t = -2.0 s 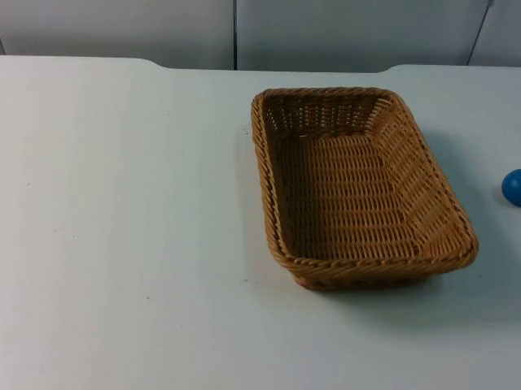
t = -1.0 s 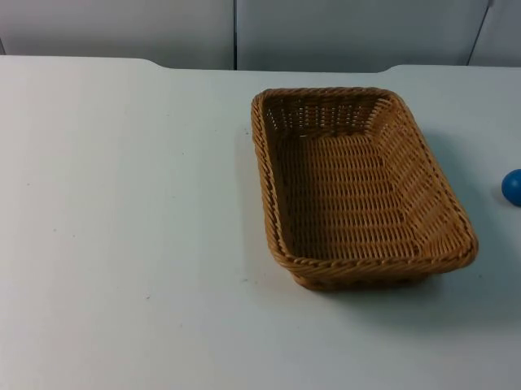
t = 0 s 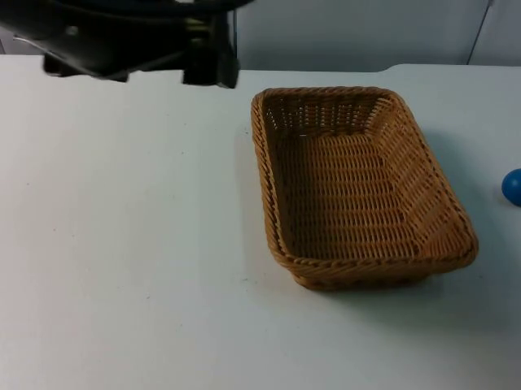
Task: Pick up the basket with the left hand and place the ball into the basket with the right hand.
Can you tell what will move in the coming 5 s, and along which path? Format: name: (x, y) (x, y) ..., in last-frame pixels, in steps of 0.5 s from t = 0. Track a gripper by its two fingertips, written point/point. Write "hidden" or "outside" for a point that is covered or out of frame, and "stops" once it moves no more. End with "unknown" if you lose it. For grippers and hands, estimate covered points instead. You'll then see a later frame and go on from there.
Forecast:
brown wicker basket: (358, 188) (358, 188) (363, 189) (374, 189) (344, 185) (275, 63) (272, 67) (267, 68) (263, 72) (261, 76) (258, 73)
robot's left gripper: (141, 73)/(226, 77) (195, 141)/(269, 141) (269, 183)/(340, 183) (301, 180)/(315, 180) (281, 138)/(291, 137) (192, 41)/(202, 36) (191, 39)/(201, 34) (189, 36)/(198, 31) (187, 38)/(196, 33) (187, 45)/(197, 41) (182, 42)/(192, 37)
robot's right gripper: outside outside outside outside outside outside outside outside outside (498, 167)/outside (492, 172)/outside

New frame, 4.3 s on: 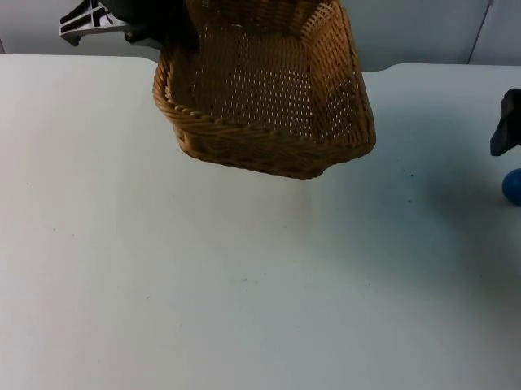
brown wicker basket: (263, 77) (259, 74) (256, 71) (255, 69) (256, 68) (256, 67) (257, 69) (258, 71) (276, 52) (295, 34) (309, 19)
robot's left gripper: (187, 45)/(197, 41) (186, 43)/(196, 39) (178, 41)/(188, 37) (179, 40)/(189, 36) (180, 40)/(189, 35) (180, 40)/(190, 35) (180, 40)/(190, 36) (181, 44)/(191, 39) (218, 15)/(227, 9) (221, 13)/(229, 6) (222, 12)/(230, 4)
robot's right gripper: (507, 154)/outside (493, 173)/outside (495, 179)/outside (504, 181)/outside (502, 191)/outside (504, 199)/outside (519, 58)/outside outside outside outside outside

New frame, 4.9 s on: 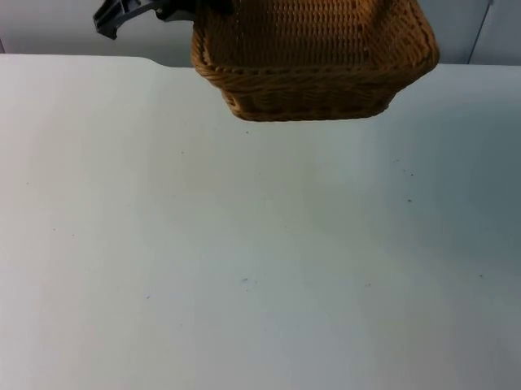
brown wicker basket: (309, 19) (309, 22) (310, 25) (311, 27) (313, 33) (313, 39) (315, 55) (316, 101) (298, 139) (298, 169) (302, 188)
blue ball: hidden hidden (253, 70) (252, 72) (252, 76) (251, 81) (265, 97) (326, 157) (344, 196) (349, 232) (351, 254)
robot's left gripper: (222, 11)/(230, 4) (222, 15)/(231, 8) (223, 16)/(231, 8) (225, 19)/(233, 11) (227, 22)/(235, 15) (229, 25)/(237, 18) (231, 29)/(240, 23) (236, 57)/(246, 53) (215, 121)/(224, 117) (225, 159)/(234, 154) (225, 174)/(233, 170)

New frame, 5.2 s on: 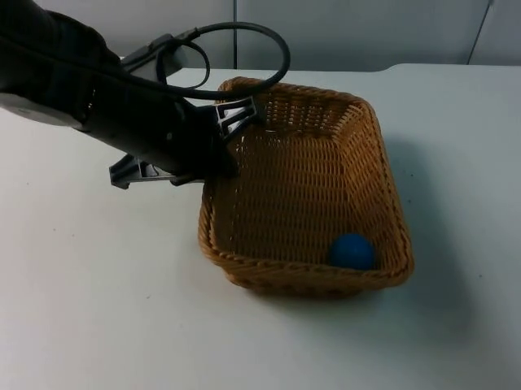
blue ball: (352, 255) (354, 252) (327, 253) (299, 254) (269, 253) (277, 253) (285, 254) stops
robot's left gripper: (225, 174)/(233, 170) (222, 188)/(231, 184) (212, 195)/(244, 177) (200, 203)/(261, 167) (166, 164)/(234, 138) (77, 49)/(155, 65) outside outside outside stops

